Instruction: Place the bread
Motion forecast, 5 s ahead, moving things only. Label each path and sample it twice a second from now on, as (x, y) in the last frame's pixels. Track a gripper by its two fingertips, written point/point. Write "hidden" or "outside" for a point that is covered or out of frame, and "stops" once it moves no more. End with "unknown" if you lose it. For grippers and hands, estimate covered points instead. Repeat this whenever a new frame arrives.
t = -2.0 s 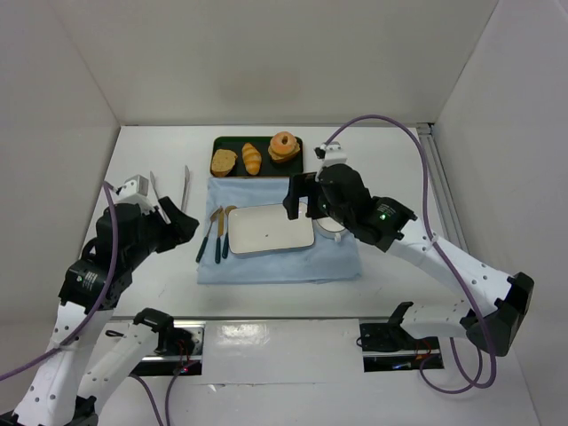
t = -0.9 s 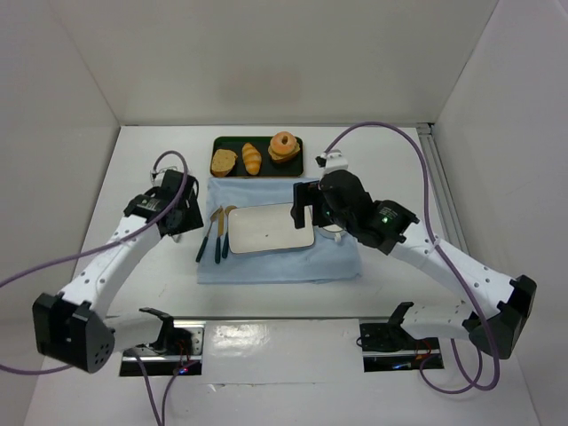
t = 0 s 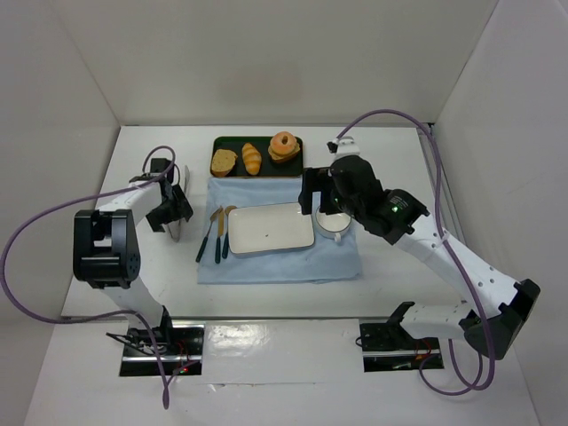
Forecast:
metal tongs: (173, 201) (173, 201) (174, 197) (174, 192) (172, 169) (196, 146) (242, 132) (261, 138) (262, 151) (260, 152) (250, 133)
orange bagel: (283, 143) (283, 143) (283, 143) (283, 143) (283, 143) (283, 143) (283, 143) (283, 143) (283, 143) (282, 142) (274, 121)
robot's left gripper: (164, 230)/(185, 220) (165, 223)/(185, 214) (168, 216)/(187, 208) (173, 214)/(182, 210) (167, 180)/(177, 176) (189, 158)/(200, 154) (233, 146)/(244, 143) (250, 151)/(261, 148) (251, 163)/(262, 161) (251, 164)/(259, 162) (243, 149)/(251, 148)
robot's right gripper: (300, 198)/(334, 193) (303, 195)/(337, 192) (305, 195)/(339, 192) (306, 195)/(340, 191) (304, 198)/(338, 194) (304, 205)/(336, 201) (320, 196)/(353, 197) (339, 186)/(369, 191) (334, 186)/(363, 190) stops

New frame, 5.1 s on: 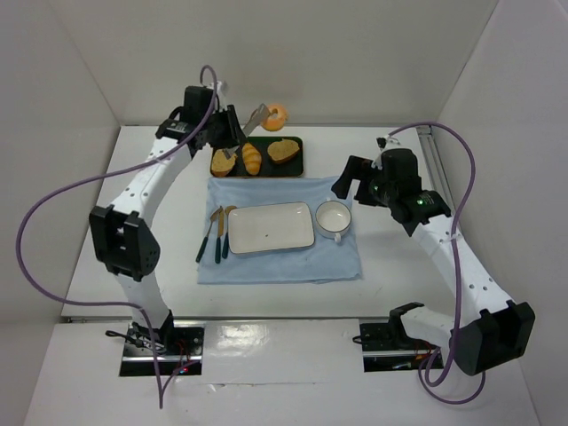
metal tongs: (248, 129) (238, 170) (235, 214) (238, 231) (238, 234) (237, 235) (236, 227) (211, 216) (173, 207) (167, 211) (169, 222)
orange bagel: (272, 116) (270, 156) (268, 203) (272, 224) (269, 228) stops
robot's left gripper: (239, 142)/(247, 141) (227, 193)/(235, 193) (221, 229)/(230, 229) (226, 241)/(234, 242) (225, 245)/(233, 246) (225, 247)/(235, 247) (222, 235)/(234, 236) (206, 232)/(219, 231) (170, 225)/(183, 222) (165, 227)/(177, 223) (169, 236)/(180, 232)
robot's right gripper: (334, 187)/(362, 193) (326, 184)/(353, 190) (321, 176)/(348, 182) (321, 176)/(348, 182) (321, 176)/(348, 182) (320, 176)/(347, 183) (319, 177)/(345, 184) stops

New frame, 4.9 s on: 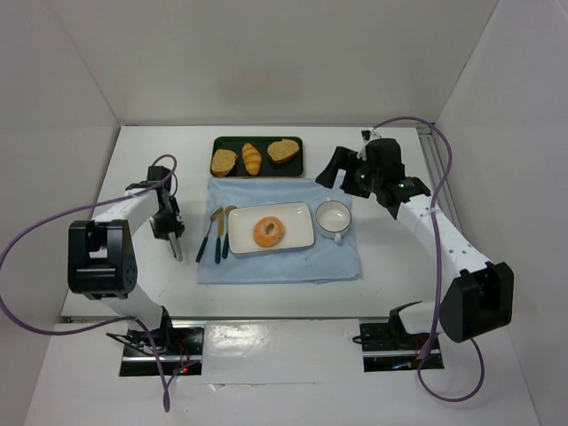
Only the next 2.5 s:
metal tongs: (169, 225) (172, 210) (178, 204) stops
robot's left gripper: (167, 238)/(178, 234) (172, 217)/(183, 214) (173, 220)/(189, 218) (165, 221)/(186, 219) (163, 200)/(187, 195) (197, 187)/(220, 180)

